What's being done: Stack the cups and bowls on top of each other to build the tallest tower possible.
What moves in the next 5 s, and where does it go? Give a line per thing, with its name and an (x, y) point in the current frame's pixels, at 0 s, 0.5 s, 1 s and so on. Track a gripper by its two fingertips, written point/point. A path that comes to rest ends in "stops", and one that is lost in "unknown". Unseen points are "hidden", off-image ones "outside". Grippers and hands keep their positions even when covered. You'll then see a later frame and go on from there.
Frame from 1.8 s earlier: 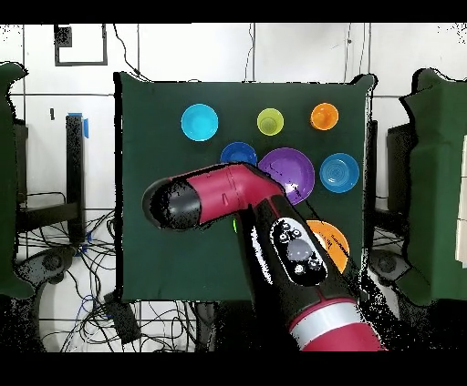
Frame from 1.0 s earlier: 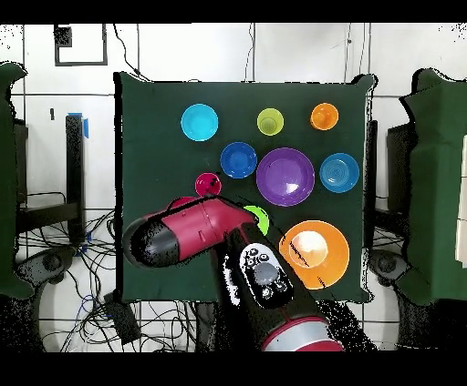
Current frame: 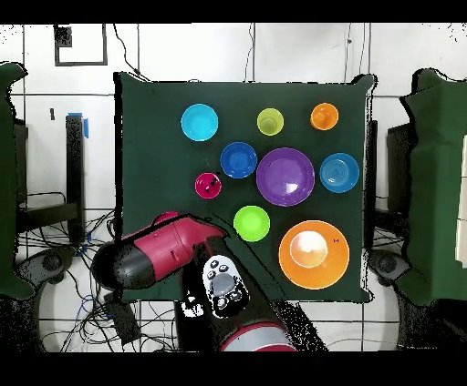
gripper: (153, 237)/(153, 237) (145, 242)/(145, 242) (145, 243)/(145, 243) (144, 249)/(144, 249) (147, 257)/(147, 257) (150, 257)/(150, 257) (155, 255)/(155, 255) (155, 256)/(156, 255) (150, 258)/(163, 252) (151, 253)/(163, 247) (157, 244)/(172, 240)

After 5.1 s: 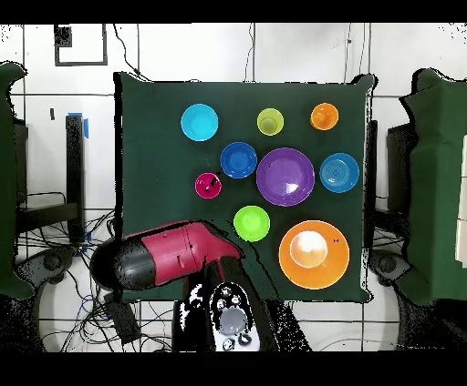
gripper: (157, 244)/(172, 240) (144, 239)/(161, 235) (148, 233)/(164, 228) (161, 227)/(175, 221) (166, 223)/(180, 218) (166, 219)/(181, 214) (164, 215)/(178, 210) (170, 204)/(184, 199) (179, 196)/(192, 191) (189, 193)/(203, 189) (198, 193)/(211, 189)

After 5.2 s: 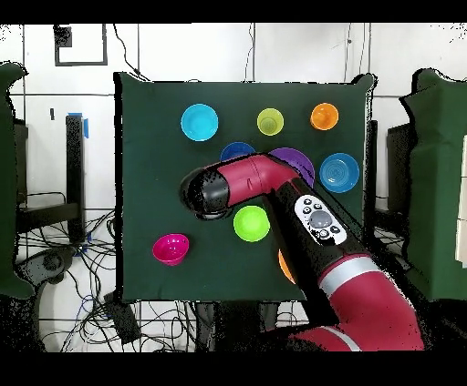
gripper: (197, 196)/(211, 192) (196, 200)/(210, 195) (183, 201)/(197, 195) (174, 199)/(187, 193) (173, 198)/(187, 193) (172, 190)/(186, 185) (175, 190)/(188, 185) (179, 189)/(193, 185) (181, 188)/(194, 183) (181, 182)/(195, 178) (179, 180)/(192, 176)

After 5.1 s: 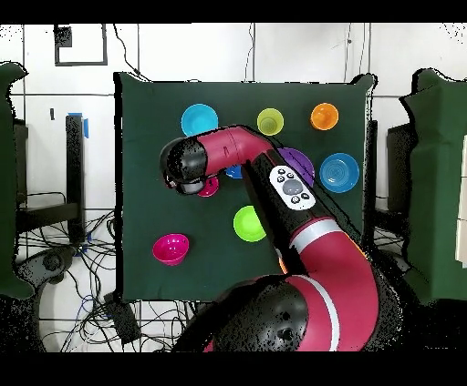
gripper: (178, 180)/(192, 176) (175, 180)/(188, 176) (175, 179)/(189, 174) (181, 174)/(195, 169) (186, 172)/(200, 168) (198, 172)/(211, 168) (205, 173)/(219, 169) (205, 179)/(219, 174) (204, 190)/(217, 185) (199, 191)/(212, 185) (190, 195)/(202, 189)

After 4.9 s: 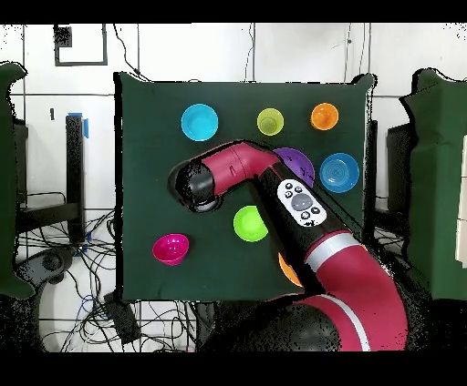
gripper: (192, 193)/(205, 187) (187, 198)/(199, 192) (185, 202)/(197, 196) (184, 201)/(196, 195) (184, 201)/(196, 195) (188, 195)/(193, 193) (189, 194)/(193, 192) (195, 188)/(195, 188) (196, 190)/(196, 190) (194, 198)/(194, 198) (177, 213)/(177, 213)

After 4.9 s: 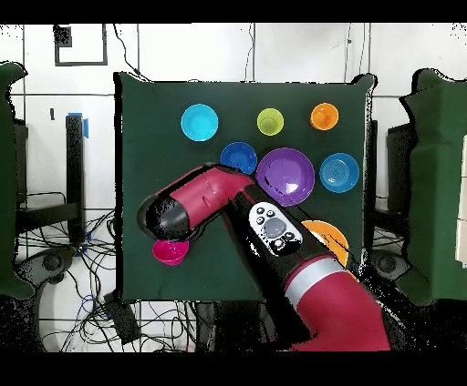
pink bowl: (171, 249) hidden hidden hidden hidden (173, 251) (166, 262) (159, 270) (165, 270) hidden hidden
gripper: (182, 209)/(182, 209) (167, 225)/(167, 225) (164, 236)/(164, 236) (161, 250)/(161, 250) (159, 257)/(159, 257) (154, 263)/(154, 263) (147, 273)/(147, 273) (144, 284)/(144, 284) (149, 282)/(149, 282) (152, 277)/(152, 277) (151, 269)/(151, 269)

